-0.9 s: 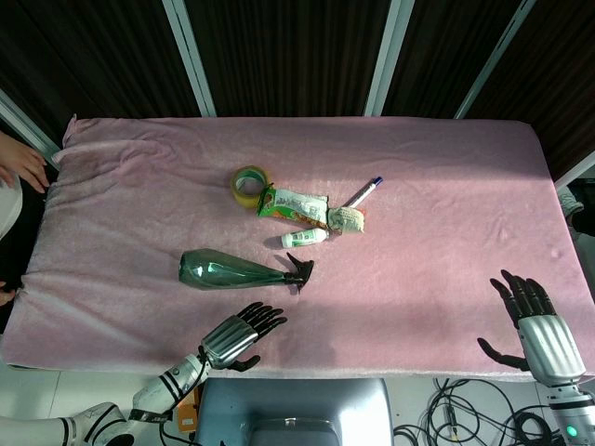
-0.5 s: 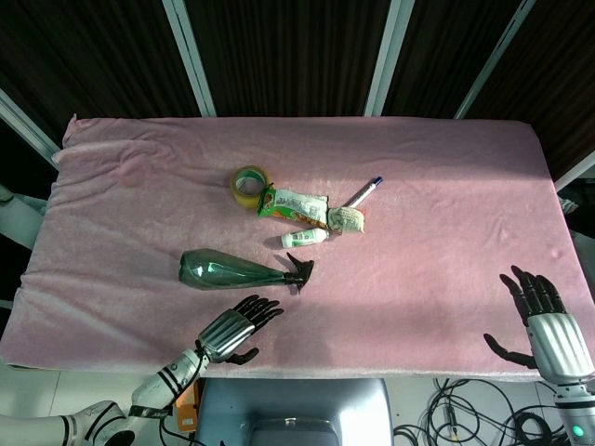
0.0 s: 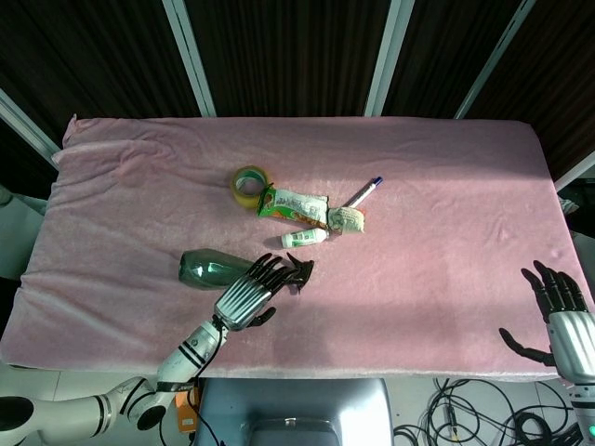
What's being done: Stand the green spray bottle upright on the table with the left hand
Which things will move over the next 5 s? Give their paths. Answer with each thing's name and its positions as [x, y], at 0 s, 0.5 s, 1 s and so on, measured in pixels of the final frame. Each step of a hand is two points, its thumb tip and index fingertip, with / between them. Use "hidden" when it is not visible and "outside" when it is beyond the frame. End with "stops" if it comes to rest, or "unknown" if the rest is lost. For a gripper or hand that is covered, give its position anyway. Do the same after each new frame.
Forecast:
green spray bottle: [239, 270] [238, 269] [237, 267] [236, 260] [232, 247] [215, 238] [211, 248] [210, 251] [206, 246] [199, 247] [195, 248]
left robot hand: [274, 309]/[298, 270] [268, 292]/[283, 263] [263, 282]/[272, 259] [257, 277]/[267, 251] [245, 264]/[250, 231] [223, 248]/[204, 216] [219, 258]/[207, 226] [218, 261]/[206, 228] [214, 260]/[200, 223] [166, 273]/[156, 228] [131, 283]/[124, 232]
right robot hand: [500, 329]/[522, 269] [504, 330]/[526, 269] [506, 330]/[528, 269] [501, 332]/[522, 271] [488, 337]/[503, 276] [480, 340]/[492, 279] stops

